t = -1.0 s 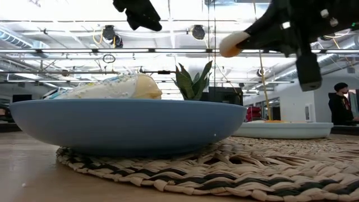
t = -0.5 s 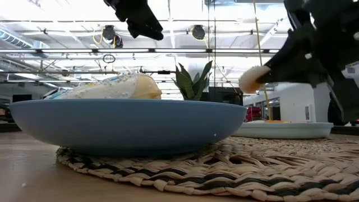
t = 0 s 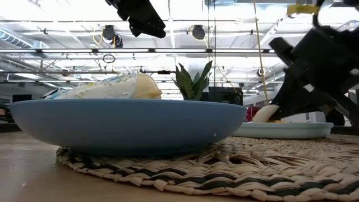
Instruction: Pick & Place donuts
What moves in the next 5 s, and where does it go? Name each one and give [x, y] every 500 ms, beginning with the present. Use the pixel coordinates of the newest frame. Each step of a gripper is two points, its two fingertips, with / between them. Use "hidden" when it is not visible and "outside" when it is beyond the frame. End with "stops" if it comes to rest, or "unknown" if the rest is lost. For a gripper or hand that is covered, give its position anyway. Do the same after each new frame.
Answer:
white glazed donut: [266, 117] [265, 118] [265, 119] [273, 119] [277, 119] [281, 119] [284, 119] stops
robot's left gripper: [167, 37]/[167, 31] [167, 37]/[166, 31] [167, 37]/[166, 31] [167, 37]/[166, 31] [166, 39]/[165, 32] [167, 38]/[166, 31] [151, 21]/[148, 13] [99, 36]/[91, 28] [78, 38]/[68, 30] [71, 43]/[60, 36] [73, 46]/[63, 40]
robot's right gripper: [264, 115]/[264, 115] [260, 120]/[260, 120] [263, 126]/[259, 119] [274, 132]/[265, 122] [270, 95]/[261, 87] [282, 82]/[270, 78] outside [310, 5]/[302, 12] outside/[325, 7] [336, 18]/[322, 27] [289, 57]/[285, 62]

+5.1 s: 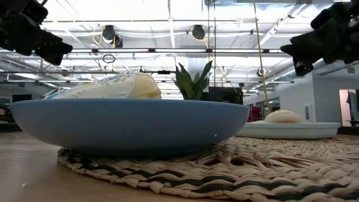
robot's right gripper: [290, 53]/[285, 58] [283, 67]/[279, 71] [281, 55]/[278, 59] stops

